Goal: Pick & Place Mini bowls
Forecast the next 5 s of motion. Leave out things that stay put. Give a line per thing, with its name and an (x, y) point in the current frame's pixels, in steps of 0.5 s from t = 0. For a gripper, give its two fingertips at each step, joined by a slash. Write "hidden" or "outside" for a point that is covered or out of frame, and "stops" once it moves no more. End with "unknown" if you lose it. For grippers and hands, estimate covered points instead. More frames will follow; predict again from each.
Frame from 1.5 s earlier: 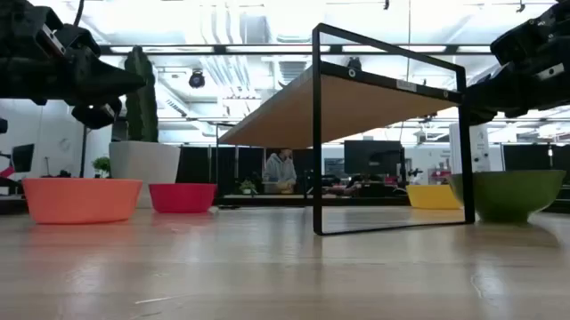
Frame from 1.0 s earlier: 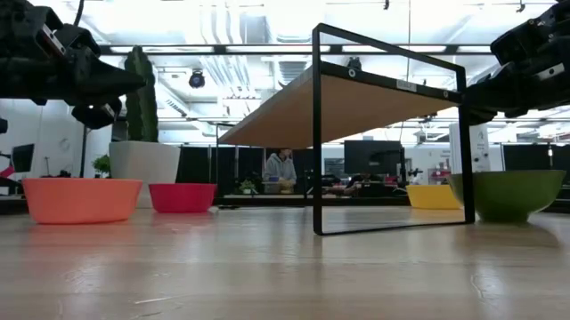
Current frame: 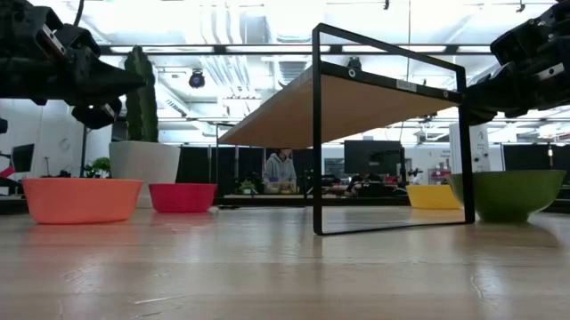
green bowl: (506, 195) (506, 195) (506, 195) (506, 195) (506, 195) (507, 194) (509, 194) (510, 193) (518, 191) (503, 153) (479, 84)
robot's right gripper: (444, 100)/(444, 100) (444, 99)/(444, 99) (439, 90)/(439, 90) (434, 25)/(434, 25) (485, 98)/(491, 102) (498, 152)/(511, 155) (525, 179)/(536, 180) (531, 196)/(537, 197) (531, 183)/(531, 183) (524, 155)/(524, 155) (500, 86)/(500, 87)

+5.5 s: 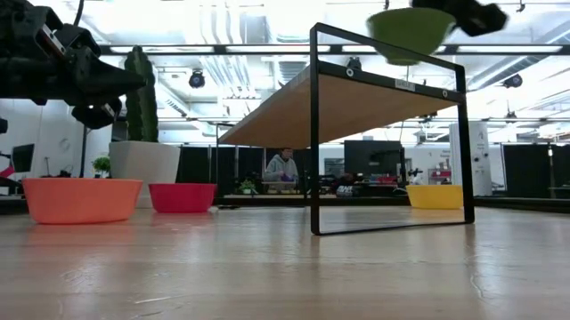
green bowl: (411, 35) (350, 40) (342, 63) stops
robot's right gripper: (429, 47)/(429, 47) (368, 60)/(368, 60) (359, 84)/(359, 84) (361, 84)/(363, 87) (359, 74)/(367, 83) (380, 25)/(385, 42) outside/(440, 8) outside/(466, 4) (550, 22)/(530, 41) outside outside

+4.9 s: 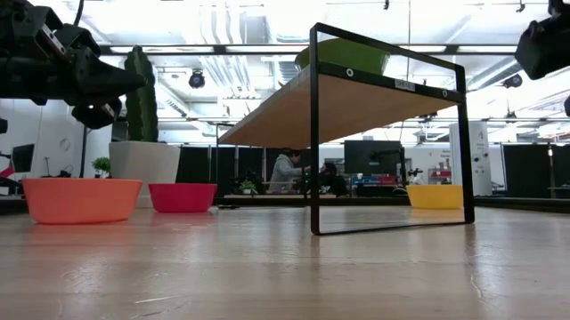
green bowl: hidden hidden hidden hidden hidden hidden hidden (343, 5) (343, 22) (344, 33) (344, 45)
robot's right gripper: outside outside outside outside outside outside outside (358, 4)/(358, 4) (359, 40)/(359, 41) (358, 56)/(358, 56) (359, 68)/(359, 69)

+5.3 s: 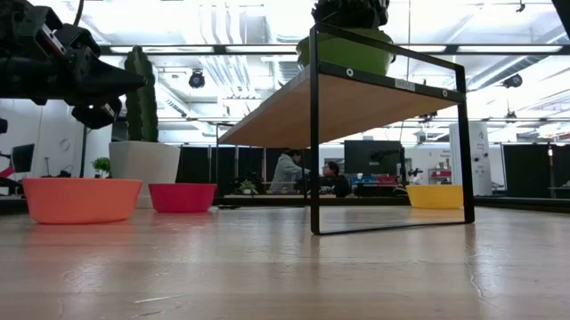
robot's left gripper: (136, 88)/(136, 88) (136, 88)/(136, 88) (136, 87)/(136, 87) (144, 46)/(144, 46) (143, 37)/(143, 37) outside outside (24, 41)/(17, 18) outside outside outside
robot's right gripper: (355, 66)/(355, 67) (354, 63)/(358, 70) (346, 33)/(351, 44) outside outside outside outside outside stops

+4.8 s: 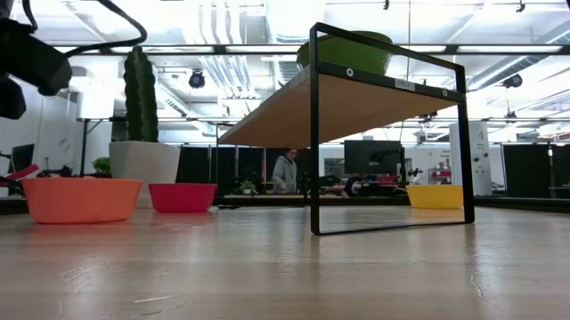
green bowl: hidden hidden hidden (12, 48) hidden hidden hidden hidden (342, 31) (345, 41) (345, 38)
robot's left gripper: outside outside outside outside outside outside outside (306, 43)/(306, 43) (306, 49)/(307, 48) stops

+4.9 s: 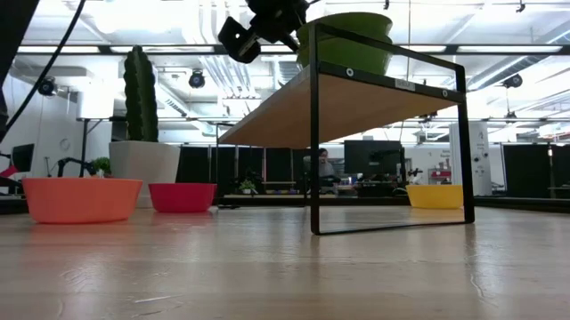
robot's left gripper: (303, 52)/(307, 48) (303, 52)/(309, 44) (299, 43)/(311, 28) (287, 33)/(299, 16) (247, 21)/(257, 3) (160, 40)/(167, 32) (83, 120)/(86, 118) (64, 162)/(67, 162) (65, 179)/(70, 180) (85, 166)/(91, 166) (75, 189)/(80, 189)

